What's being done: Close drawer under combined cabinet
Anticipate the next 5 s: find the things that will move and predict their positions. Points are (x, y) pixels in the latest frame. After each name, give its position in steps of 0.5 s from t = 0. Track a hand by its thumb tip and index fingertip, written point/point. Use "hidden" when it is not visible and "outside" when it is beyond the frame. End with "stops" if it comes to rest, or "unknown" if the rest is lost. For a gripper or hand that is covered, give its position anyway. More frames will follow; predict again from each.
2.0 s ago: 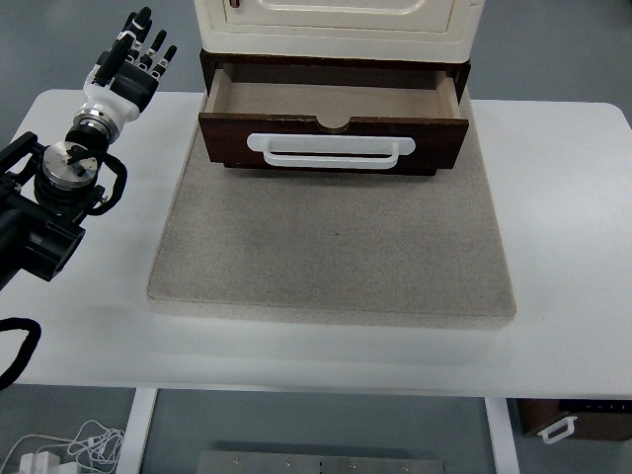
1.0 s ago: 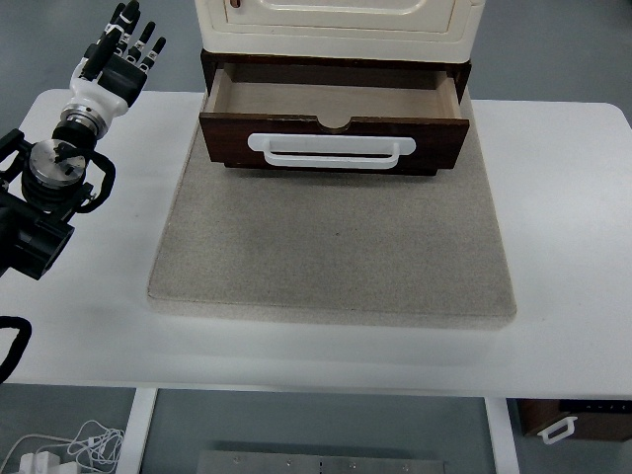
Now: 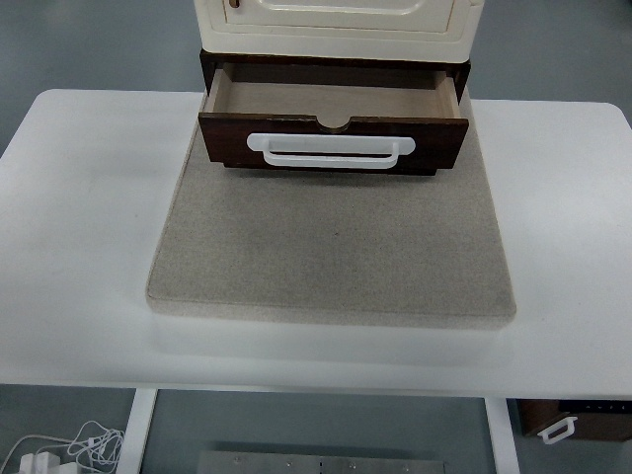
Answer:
black and white robot hand: outside outside (243, 46)/(296, 0) (275, 202)/(348, 94) (258, 306)/(338, 239) (279, 289)/(348, 229) (307, 268)/(366, 210) (313, 255)/(368, 198) (313, 250)/(366, 193) (309, 240)/(359, 184) (315, 233)/(360, 177)

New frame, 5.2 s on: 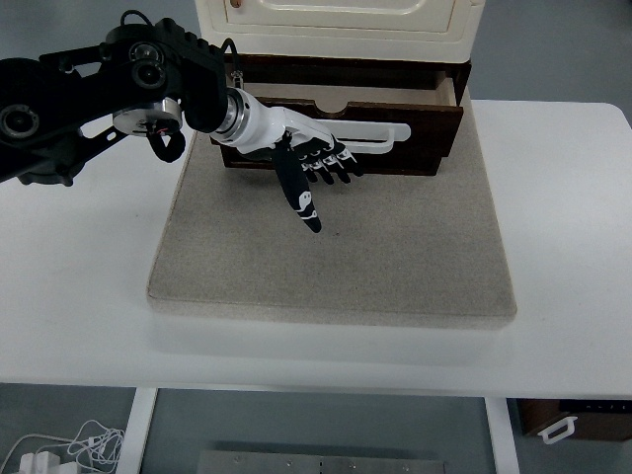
dark wooden drawer with white handle: (331, 111) (331, 107) (331, 104) (332, 99) stops
black and white robot hand: (318, 230)/(360, 174) (320, 220)/(358, 164) (322, 208)/(354, 152) (321, 193)/(348, 135) (320, 183)/(343, 125) (334, 173)/(363, 110) (392, 77)/(430, 25) outside outside outside outside

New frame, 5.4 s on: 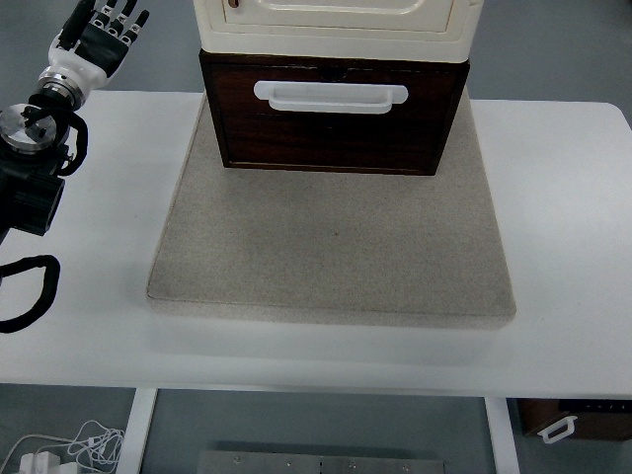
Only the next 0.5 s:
black and white robot hand: (87, 1)/(98, 0) (80, 17)/(96, 0)

